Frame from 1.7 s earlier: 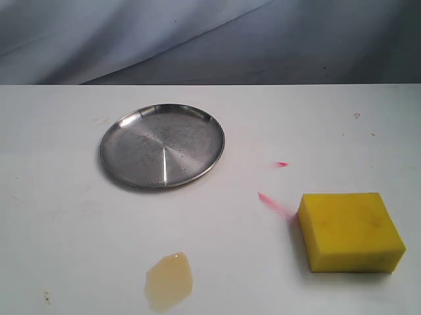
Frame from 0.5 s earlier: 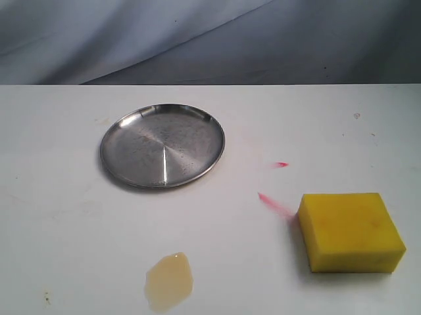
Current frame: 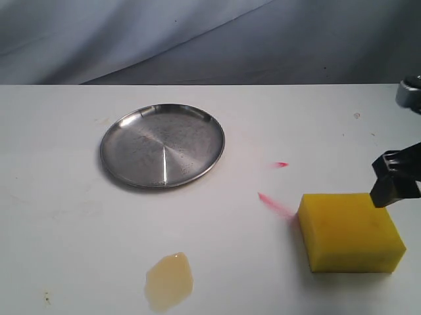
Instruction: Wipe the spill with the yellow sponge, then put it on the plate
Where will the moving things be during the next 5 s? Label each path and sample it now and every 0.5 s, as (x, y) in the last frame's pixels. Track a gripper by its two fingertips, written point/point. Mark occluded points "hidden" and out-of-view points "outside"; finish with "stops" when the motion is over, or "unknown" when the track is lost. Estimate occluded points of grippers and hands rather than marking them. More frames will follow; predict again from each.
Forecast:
yellow sponge: (351, 232) (316, 224) (280, 217) (245, 209) (212, 240) (178, 271) (143, 280) (160, 277) (220, 269) (250, 263) (256, 262)
robot's right gripper: (375, 200)/outside (344, 219)/(393, 219) (340, 229)/(369, 232) (242, 198)/(265, 195) (173, 248)/(196, 238) (167, 285)/(186, 274) (130, 279)/(149, 265) (135, 275)/(152, 261) (248, 259)/(265, 251) (162, 250)/(177, 242) (112, 254)/(128, 245)

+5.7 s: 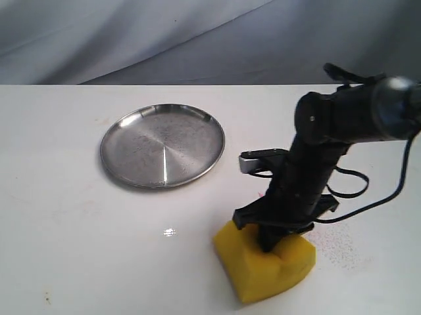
yellow sponge: (264, 261) (205, 232) (144, 112) (177, 123) (172, 135) (168, 137) (163, 139) stops
robot's right gripper: (262, 254)/(276, 251) (176, 249)/(190, 244) (156, 86)/(169, 88) (175, 119)/(184, 122) (167, 127)/(189, 135) (157, 109)/(190, 120) (193, 78)/(196, 78) (236, 115)/(236, 115) outside outside outside

